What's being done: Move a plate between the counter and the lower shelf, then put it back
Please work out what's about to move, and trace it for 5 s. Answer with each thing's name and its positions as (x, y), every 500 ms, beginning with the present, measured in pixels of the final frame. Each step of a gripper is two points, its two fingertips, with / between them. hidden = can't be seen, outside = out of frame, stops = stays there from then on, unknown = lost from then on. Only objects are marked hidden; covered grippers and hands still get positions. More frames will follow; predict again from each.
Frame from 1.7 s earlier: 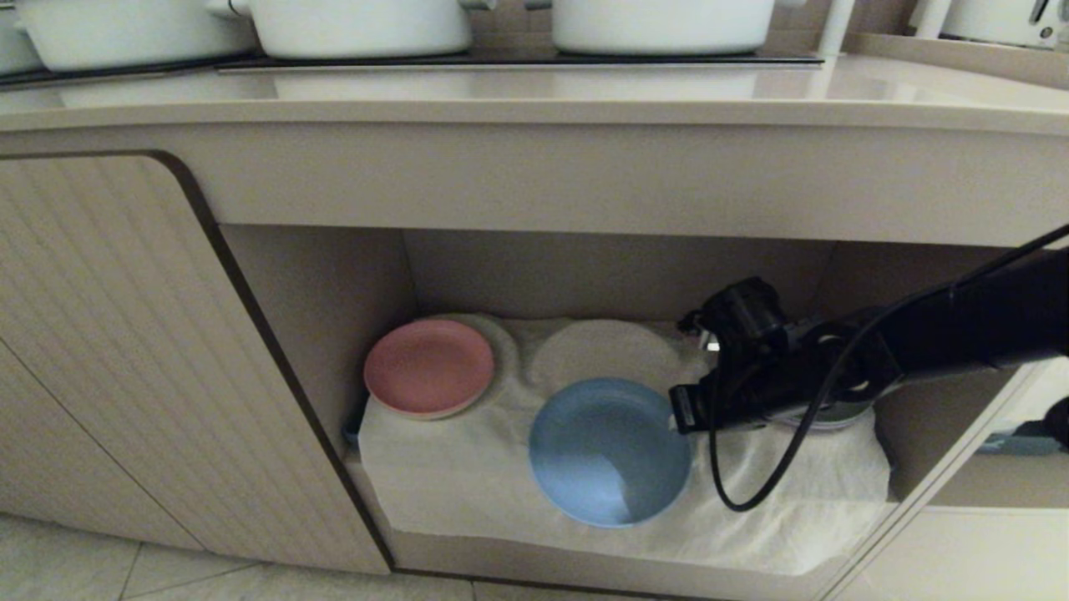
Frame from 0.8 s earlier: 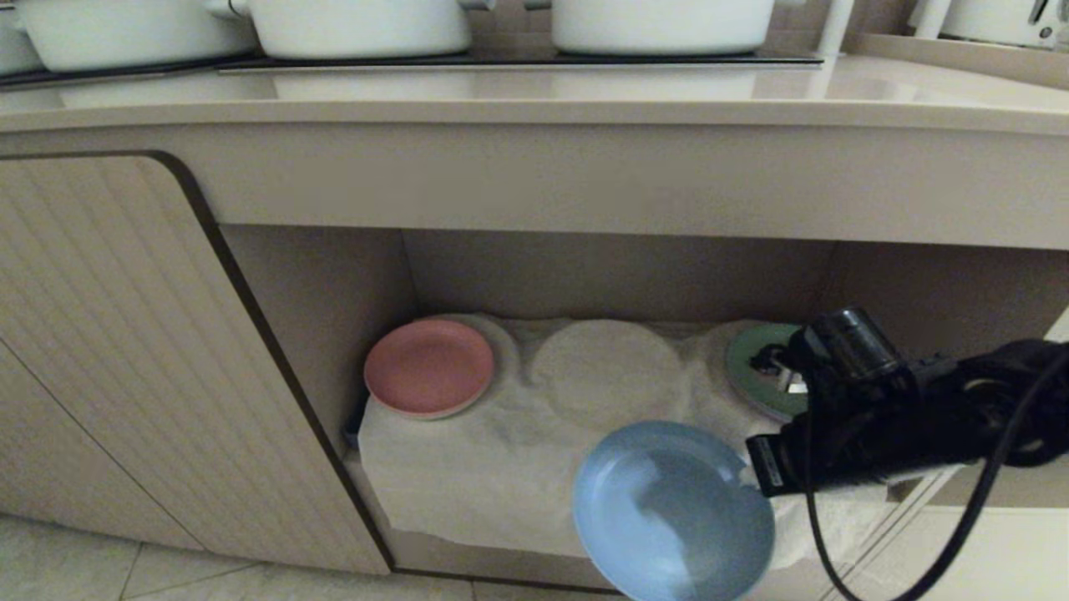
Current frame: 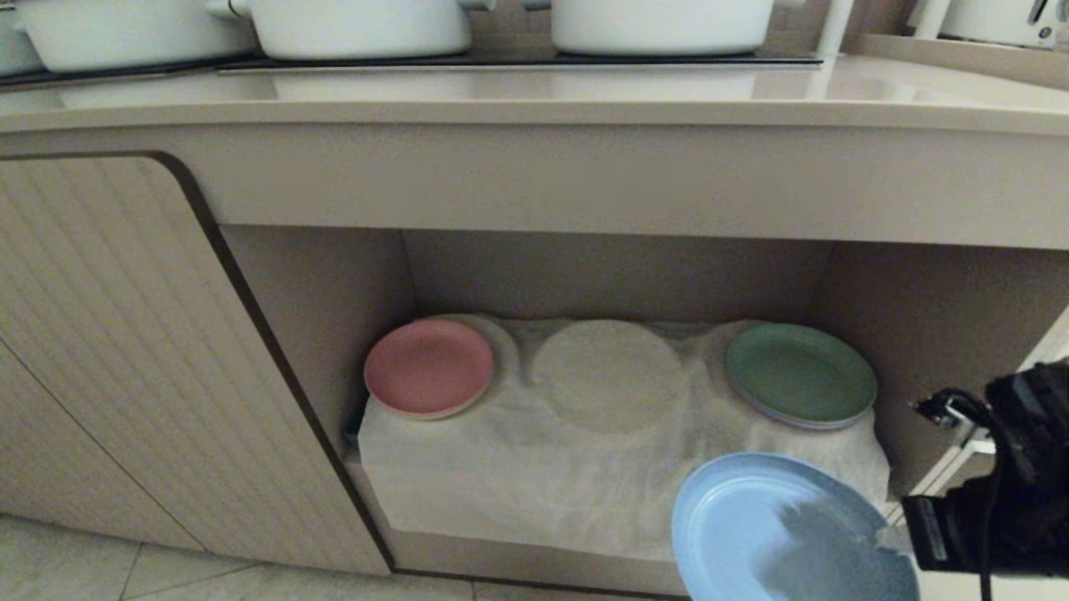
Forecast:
blue plate: (795, 556) (819, 571) (843, 587) (862, 599) stops
robot's right gripper: (884, 547)/(888, 547) outside outside outside outside outside outside outside outside outside outside

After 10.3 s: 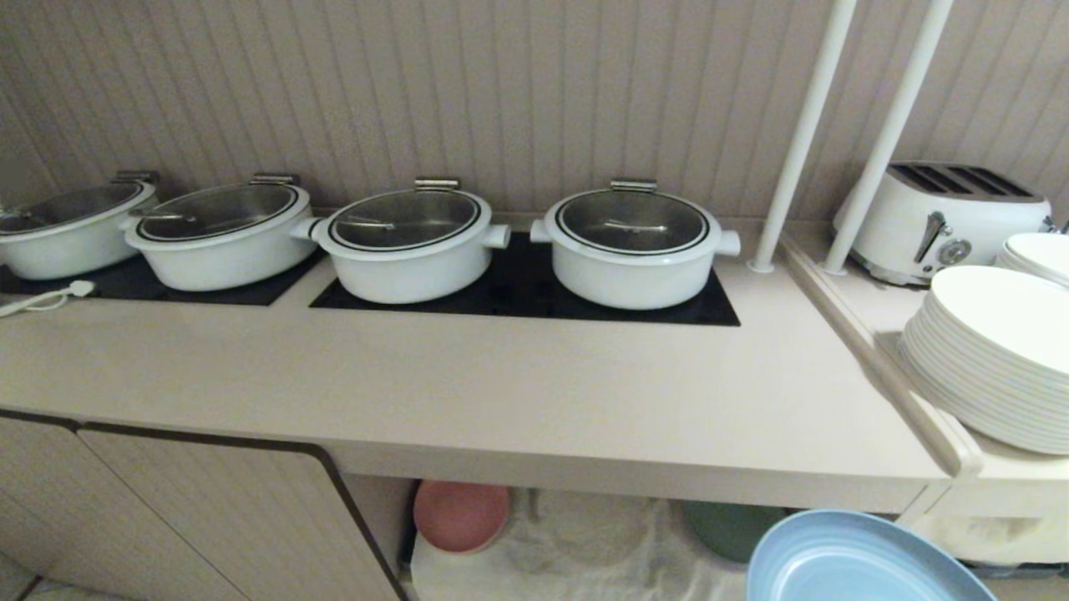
blue plate: (874, 598) (872, 599) (869, 599) (869, 599) (867, 599) (867, 599) (865, 599) (852, 571) (782, 483) (699, 382) (648, 358)
robot's right gripper: outside outside outside outside outside outside outside outside (901, 497)/(905, 498) (777, 373)/(780, 373) (716, 350)/(719, 350)

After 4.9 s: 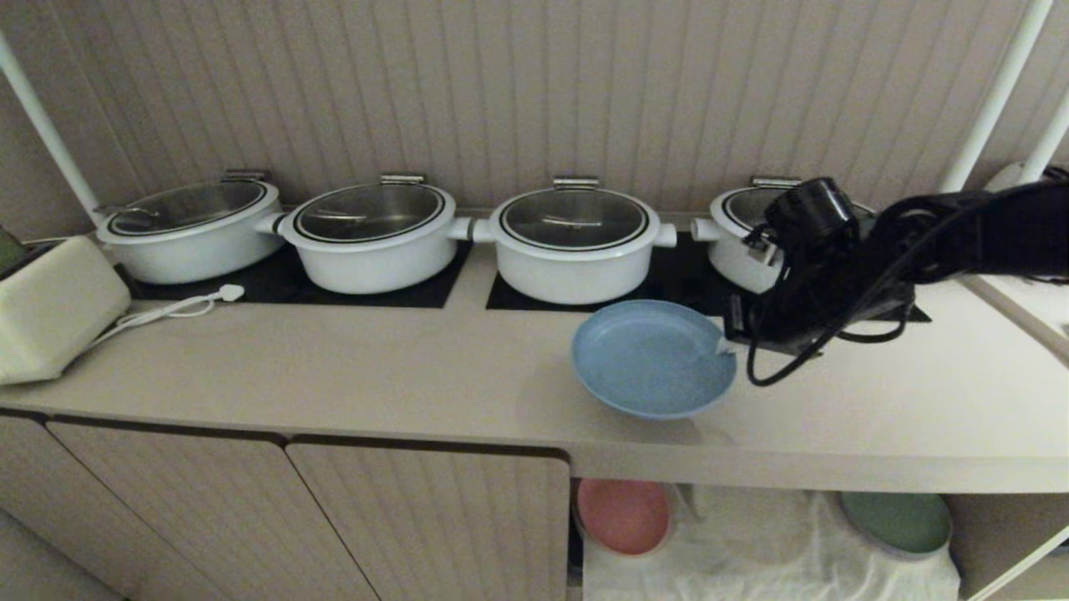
blue plate: (653, 359) (614, 356) (611, 362) stops
robot's right gripper: (722, 351)/(725, 352) (682, 354)/(684, 355) (673, 364)/(676, 365) (672, 367)/(675, 367) (667, 365)/(680, 369) (652, 361)/(698, 374) (651, 339)/(710, 358) (661, 319)/(727, 340) (726, 323)/(738, 326) (815, 312)/(819, 312) (991, 408)/(995, 408)

